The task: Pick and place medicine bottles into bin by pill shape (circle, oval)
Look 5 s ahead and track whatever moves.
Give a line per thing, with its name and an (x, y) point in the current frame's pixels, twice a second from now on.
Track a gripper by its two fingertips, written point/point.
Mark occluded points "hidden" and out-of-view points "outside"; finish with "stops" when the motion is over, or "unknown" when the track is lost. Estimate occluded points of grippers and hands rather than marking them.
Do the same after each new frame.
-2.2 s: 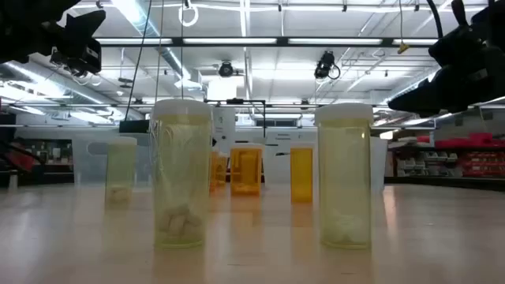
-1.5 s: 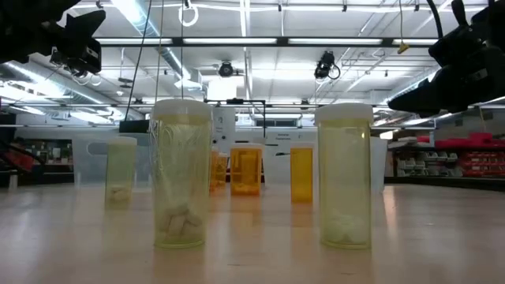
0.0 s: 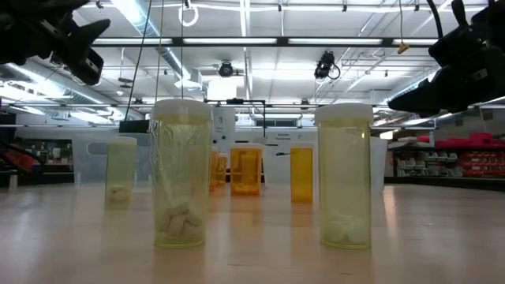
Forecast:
robot's left gripper: (112, 28)/(94, 6) (127, 81)/(115, 66) (151, 105)/(146, 96) (177, 128)/(176, 123) (187, 138)/(187, 134) (197, 141)/(200, 138) (203, 137)/(207, 132) (205, 136)/(213, 132) (207, 140)/(207, 138) (204, 155)/(200, 155) (203, 164)/(199, 166)

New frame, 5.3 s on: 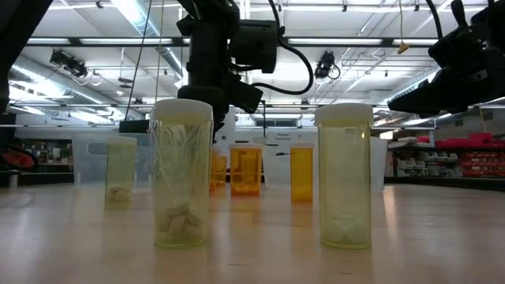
orange pill bottle with white cap: (206, 170) (207, 166) (214, 139) (223, 104) hidden hidden hidden hidden (142, 167) stops
robot's left gripper: (203, 164)/(201, 166) (201, 162)/(199, 164) (217, 131)/(217, 129) (214, 99)/(218, 93) (196, 97)/(198, 95) (169, 101)/(169, 101) (164, 126)/(167, 128) (148, 153)/(152, 157) (142, 160)/(148, 164) (142, 159)/(149, 165) (142, 154)/(148, 159)

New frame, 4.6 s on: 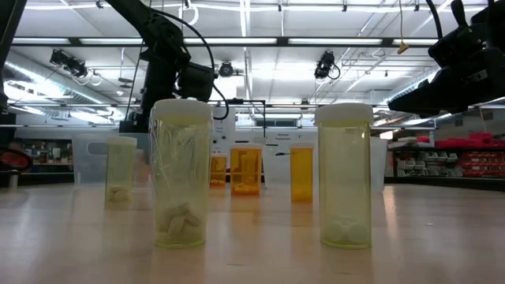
orange pill bottle with white cap: (218, 170) (218, 170) (218, 170) (218, 170) (218, 170) (218, 170) (218, 170) (218, 170) (218, 170) (217, 169) (226, 136)
robot's left gripper: (141, 159)/(148, 165) (143, 152)/(150, 158) (158, 136)/(166, 139) (192, 128)/(203, 128) (212, 126)/(223, 123) (225, 122)/(239, 116) (224, 145)/(238, 142) (213, 161)/(227, 162) (213, 160)/(222, 162) (214, 160)/(221, 162) (224, 131)/(232, 129)

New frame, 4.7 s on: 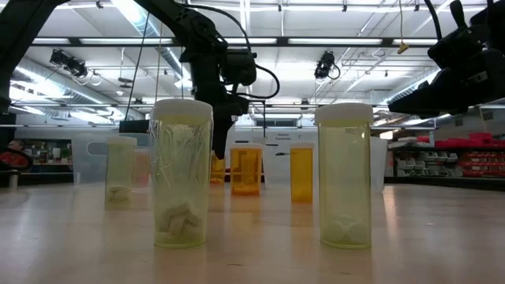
orange pill bottle with white cap: (216, 167) (234, 109) (210, 106) (186, 102) (144, 115) (124, 123) (108, 150) (102, 161) (99, 165) stops
robot's left gripper: (213, 158)/(221, 158) (231, 103)/(240, 98) (191, 102)/(195, 98) (176, 96)/(177, 96) (150, 104)/(146, 108) (126, 114)/(127, 118) (112, 143)/(117, 145) (107, 147)/(116, 148) (104, 147)/(114, 147) (140, 125)/(151, 121) (173, 118)/(187, 110)

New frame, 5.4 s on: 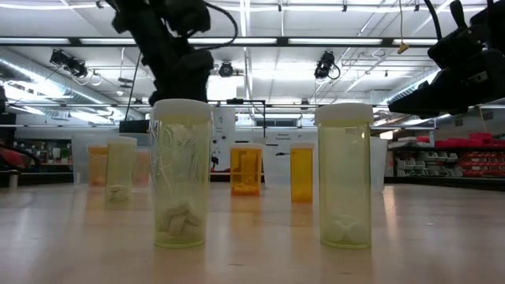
orange pill bottle with white cap: (245, 169) (245, 169) (245, 169) (245, 166) (245, 160) (245, 155) (236, 140) (221, 125) (205, 117) (192, 111) hidden
robot's left gripper: (194, 131)/(209, 124) (219, 139)/(233, 136) (225, 157)/(240, 155) (241, 163)/(257, 162) (245, 163)/(258, 162) (243, 159)/(252, 158) (244, 124)/(252, 120) (218, 119)/(222, 115) (214, 109)/(217, 108) (184, 108)/(186, 109) (170, 125)/(173, 128)

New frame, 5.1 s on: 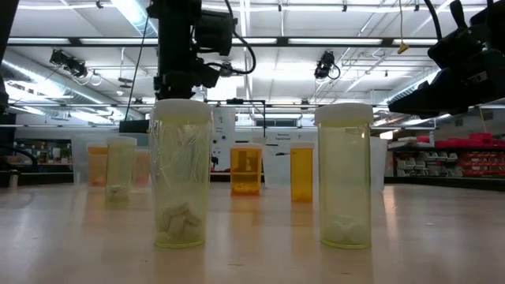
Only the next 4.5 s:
orange pill bottle with white cap: (99, 165) (99, 165) (101, 165) (106, 165) (109, 165) stops
translucent plastic bin: (134, 159) (134, 159) (136, 159) (141, 159) stops
robot's left gripper: (172, 129)/(176, 131) (166, 156)/(170, 159) (174, 154)/(179, 156) (182, 148)/(188, 150) (180, 157)/(188, 159) (183, 154)/(191, 156) (186, 152)/(196, 154) (185, 153)/(197, 155) (182, 154)/(193, 156) (185, 146)/(196, 148)

